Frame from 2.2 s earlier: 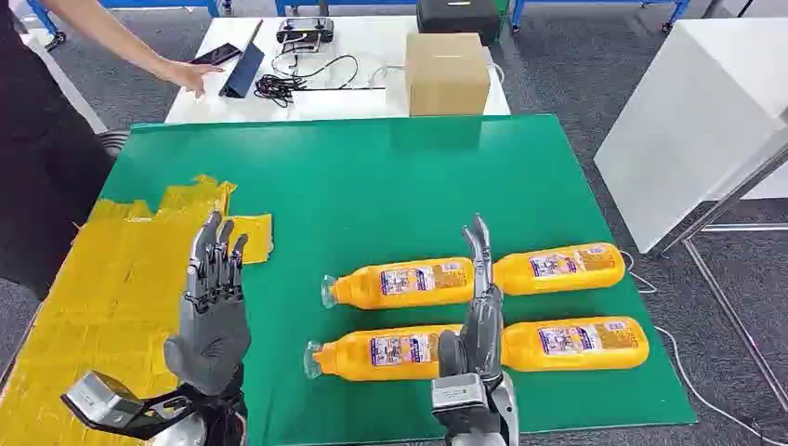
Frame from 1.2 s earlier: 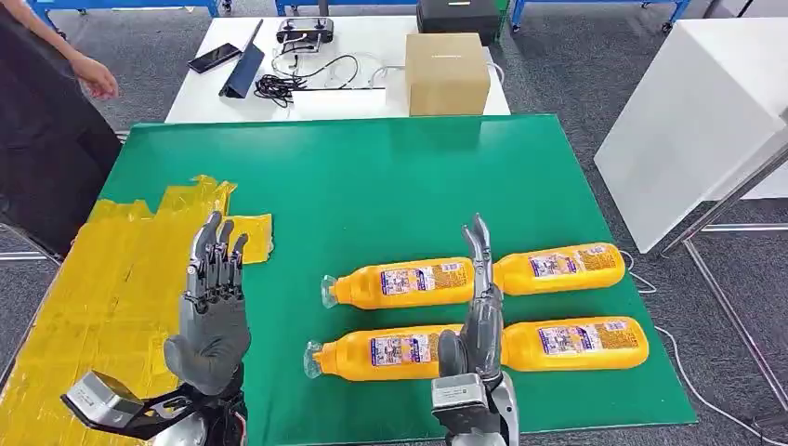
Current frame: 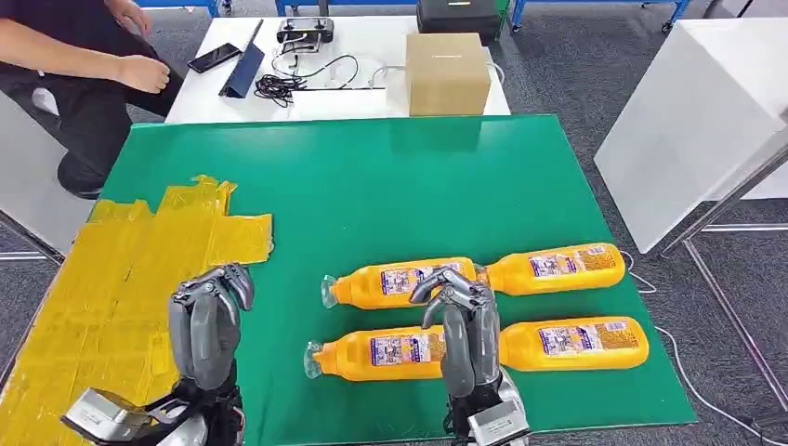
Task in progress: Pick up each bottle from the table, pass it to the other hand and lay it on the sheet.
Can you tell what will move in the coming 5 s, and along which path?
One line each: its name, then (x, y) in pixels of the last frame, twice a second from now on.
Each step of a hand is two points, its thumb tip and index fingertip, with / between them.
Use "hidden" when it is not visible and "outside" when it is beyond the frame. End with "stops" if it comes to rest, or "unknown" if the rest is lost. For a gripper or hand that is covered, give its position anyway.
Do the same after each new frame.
orange bottle with clear cap: (394, 352) (394, 352) (394, 352) (394, 352) (394, 352) (394, 352) (395, 353) (395, 353) (393, 349) (381, 330) (352, 296)
left robot hand: (179, 299)/(244, 267) (176, 323)/(224, 225) (165, 356)/(189, 218) (157, 357)/(180, 224) (145, 352)/(168, 225) (134, 346)/(159, 223) (129, 341)/(156, 221) (128, 336)/(155, 219) (127, 329)/(156, 218) (130, 313)/(164, 225) (177, 315)/(199, 249)
right robot hand: (451, 308)/(412, 297) (462, 361)/(458, 219) (376, 364)/(402, 244) (361, 375)/(382, 268) (377, 379)/(387, 296) (394, 382)/(401, 320) (405, 383)/(409, 325) (412, 381)/(411, 325) (411, 378)/(414, 324) (400, 371)/(412, 310) (373, 360)/(392, 281)
human hand on the left: (166, 68)/(167, 80) (190, 68)/(195, 78) (194, 71)/(205, 71) (204, 75)/(220, 66) (209, 76)/(224, 71) (210, 76)/(224, 75) (208, 75)/(224, 78) (205, 73)/(222, 83) (204, 73)/(220, 86) (205, 77)/(214, 88) (184, 91)/(191, 101)
human hand on the right: (128, 27)/(146, 34) (128, 74)/(133, 69) (126, 91)/(135, 89) (125, 93)/(134, 90) (125, 94)/(134, 92) (126, 95)/(134, 92) (125, 95)/(134, 93) (125, 96)/(133, 94) (124, 95)/(133, 94) (116, 86)/(129, 91) outside

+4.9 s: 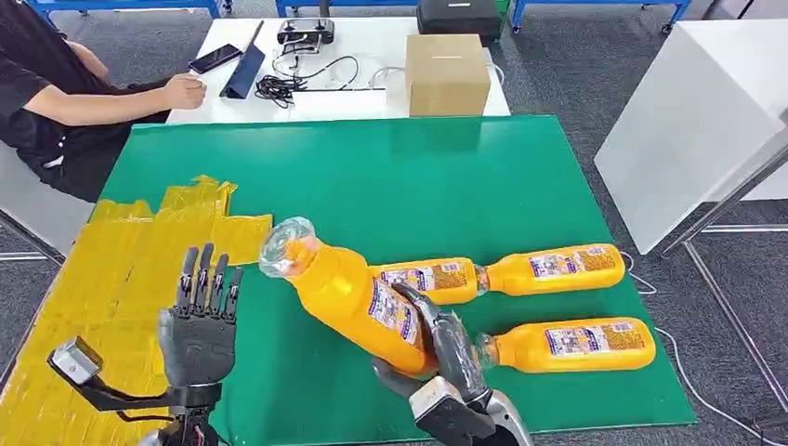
orange bottle with clear cap: (353, 299) (345, 282) (306, 301) (268, 319) (251, 329) (251, 332) (222, 316) (182, 292) (185, 291) (194, 316) (181, 312)
left robot hand: (165, 312)/(193, 248) (227, 326)/(222, 253) (233, 333)/(225, 254) (240, 339)/(228, 255) (245, 344)/(232, 272) (246, 347)/(232, 290) (237, 326)/(214, 274) (227, 300)/(198, 253) (232, 319)/(231, 260) (232, 336)/(243, 285) (224, 325)/(224, 270)
right robot hand: (376, 363)/(394, 283) (364, 346)/(384, 270) (341, 354)/(345, 284) (317, 363)/(306, 299) (306, 368)/(289, 306) (305, 368)/(289, 309) (326, 366)/(332, 289) (360, 358)/(392, 260) (386, 337)/(399, 256) (377, 332)/(390, 252) (369, 331)/(388, 250)
human hand on the left: (198, 76)/(206, 86) (128, 149)/(133, 160) (128, 147)/(133, 158) (128, 144)/(133, 156) (128, 143)/(133, 155) (128, 142)/(133, 155) (146, 130)/(153, 140) (160, 121)/(168, 131) (121, 152)/(123, 167) (118, 153)/(113, 173) (118, 154)/(111, 176)

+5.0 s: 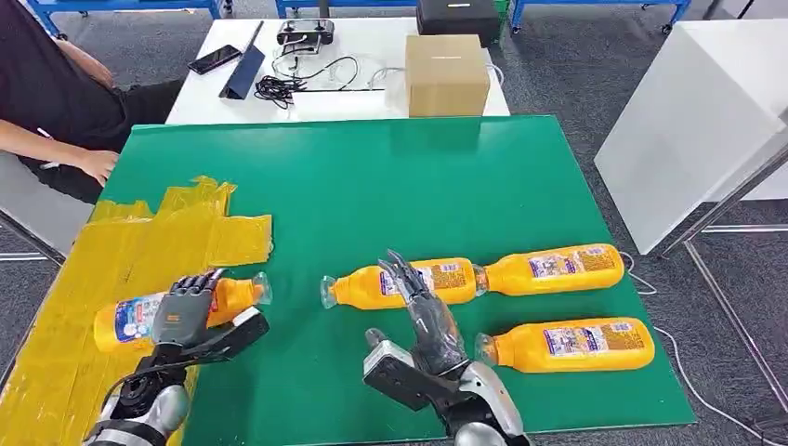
orange bottle with clear cap: (181, 312) (174, 308) (174, 310) (177, 263) (187, 212) (192, 147) (194, 92) stops
orange bottle with clear cap: (401, 283) (401, 283) (401, 283) (401, 283) (401, 283) (403, 283) (397, 279) (369, 263) (334, 246) (310, 242) (268, 272)
left robot hand: (224, 325)/(224, 270) (209, 326)/(201, 261) (182, 309)/(193, 243) (162, 297)/(197, 223) (159, 292)/(205, 214) (158, 285)/(205, 210) (158, 282)/(205, 209) (168, 287)/(209, 217) (205, 298)/(216, 229) (257, 302)/(222, 238) (249, 312)/(214, 240)
right robot hand: (369, 331)/(388, 250) (356, 343)/(385, 260) (385, 337)/(414, 260) (405, 321)/(425, 248) (407, 310)/(419, 244) (409, 306)/(420, 253) (409, 303)/(421, 257) (396, 298)/(403, 243) (377, 293)/(377, 223) (360, 293)/(358, 220) (321, 315)/(313, 245)
human hand on the left: (118, 154)/(111, 176) (119, 149)/(116, 164) (133, 209)/(126, 231) (163, 219)/(148, 246) (172, 182)/(163, 207) (180, 142)/(184, 163) (180, 101)/(184, 116) (151, 113)/(141, 129) (119, 156)/(113, 176) stops
human hand on the right: (103, 85)/(113, 86) (107, 85)/(119, 89) (130, 98)/(143, 93) (130, 97)/(144, 92) (130, 97)/(144, 92) (131, 95)/(145, 92) (132, 95)/(145, 92) outside (92, 77)/(103, 78) stops

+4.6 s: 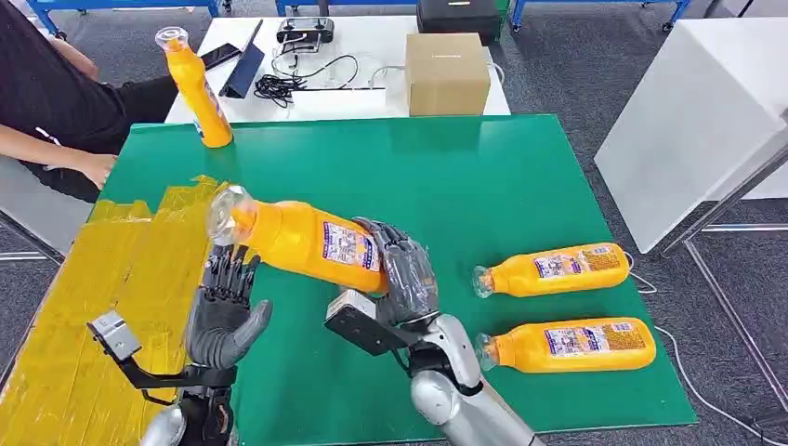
orange bottle with clear cap: (305, 241) (259, 280) (230, 307) (226, 318) (224, 324) (198, 315) (164, 302) (190, 316) (212, 336) (207, 336) (203, 336)
left robot hand: (267, 303)/(223, 240) (244, 315)/(211, 239) (231, 324)/(204, 249) (234, 330)/(202, 274) (235, 334)/(201, 290) (225, 318)/(189, 276) (210, 310)/(189, 263) (228, 348)/(232, 291) (230, 356)/(241, 304) (175, 330)/(192, 274) (111, 317)/(137, 251)
right robot hand: (357, 293)/(355, 219) (312, 321)/(303, 252) (284, 341)/(271, 274) (280, 350)/(270, 283) (278, 355)/(269, 288) (302, 354)/(311, 279) (350, 348)/(378, 263) (368, 340)/(389, 258) (376, 347)/(396, 266) (394, 367)/(416, 283) (424, 385)/(448, 301)
human hand on the left: (118, 158)/(111, 177) (118, 157)/(111, 177) (135, 139)/(133, 154) (178, 97)/(188, 97) (206, 72)/(223, 64) (210, 75)/(226, 69) (213, 77)/(226, 73) (210, 81)/(226, 74) (193, 105)/(206, 108) (165, 160)/(168, 173) (152, 227)/(142, 250)
human hand on the right: (89, 76)/(98, 78) (89, 76)/(98, 78) (98, 80)/(109, 80) (121, 88)/(136, 85) (136, 93)/(152, 89) (138, 94)/(154, 90) (140, 95)/(155, 90) (140, 95)/(155, 91) stops

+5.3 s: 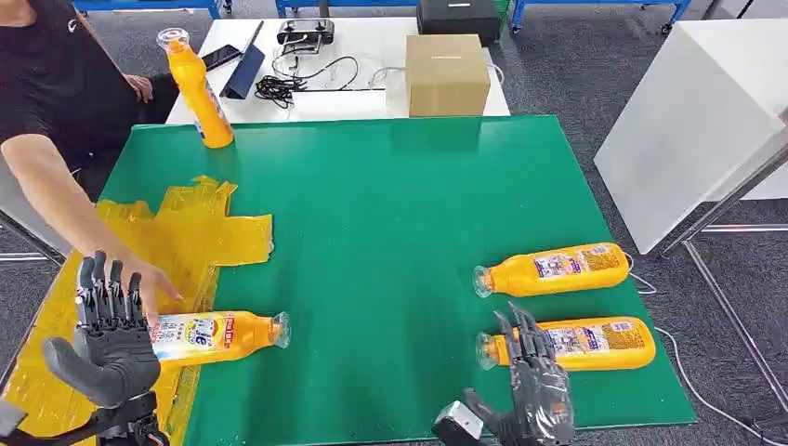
orange bottle with clear cap: (203, 336) (165, 254) (121, 116) (165, 95) (165, 95) (165, 95) (165, 95) (166, 96) (172, 99) (171, 98) (165, 95)
orange bottle with clear cap: (570, 346) (570, 346) (570, 346) (570, 346) (570, 346) (570, 346) (568, 345) (566, 342) (571, 343) (559, 338) (492, 303)
left robot hand: (51, 344)/(87, 257) (56, 351)/(97, 266) (57, 352)/(101, 266) (57, 349)/(102, 265) (59, 339)/(106, 257) (61, 336)/(108, 256) (62, 334)/(108, 256) (70, 326)/(118, 249) (92, 315)/(138, 243) (106, 314)/(146, 246) (143, 319)/(150, 254)
right robot hand: (468, 392)/(496, 312) (525, 409)/(568, 331) (569, 413)/(619, 346) (593, 404)/(648, 347) (597, 382)/(644, 320) (584, 375)/(614, 303) (574, 372)/(595, 303) (572, 370)/(586, 311) (584, 371)/(598, 322) (570, 367)/(583, 316) (489, 334)/(501, 276)
human hand on the left: (181, 297)/(155, 329) (138, 232)/(114, 266) (129, 142)/(142, 165) (160, 116)/(180, 138) (172, 103)/(185, 113) (172, 103)/(185, 113) (172, 103)/(185, 113) (174, 104)/(186, 114) (179, 106)/(191, 116) (178, 106)/(190, 115) (172, 103)/(185, 113)

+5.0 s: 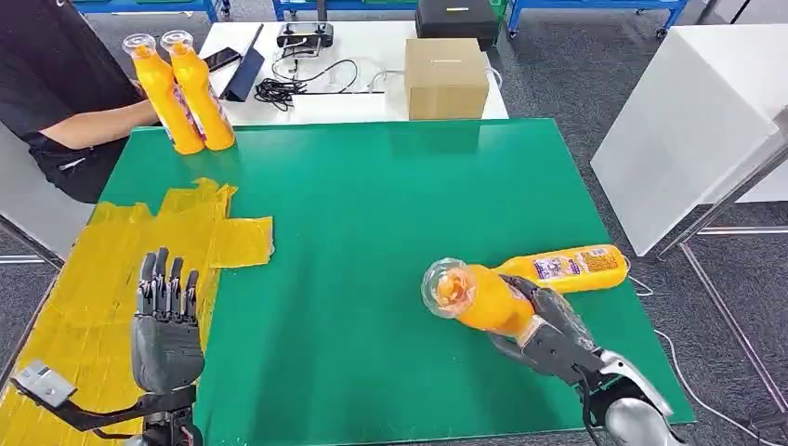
orange bottle with clear cap: (492, 303) (472, 259) (457, 234) (408, 222) (307, 236) (253, 278) (245, 294) (243, 299) (242, 301) (243, 303) (249, 304)
left robot hand: (143, 319)/(150, 254) (202, 316)/(169, 247) (230, 315)/(180, 243) (243, 312)/(197, 236) (261, 304)/(219, 224) (261, 301)/(219, 221) (255, 305)/(210, 227) (252, 307)/(208, 239) (250, 308)/(207, 253) (251, 309)/(209, 263) (260, 308)/(217, 263)
right robot hand: (489, 334)/(501, 276) (469, 297)/(493, 243) (454, 276)/(484, 226) (415, 266)/(437, 215) (335, 278)/(341, 223) (290, 314)/(292, 258) (282, 327)/(285, 275) (280, 332)/(282, 281) (279, 334)/(281, 284) (279, 336)/(279, 283) (282, 339)/(278, 271)

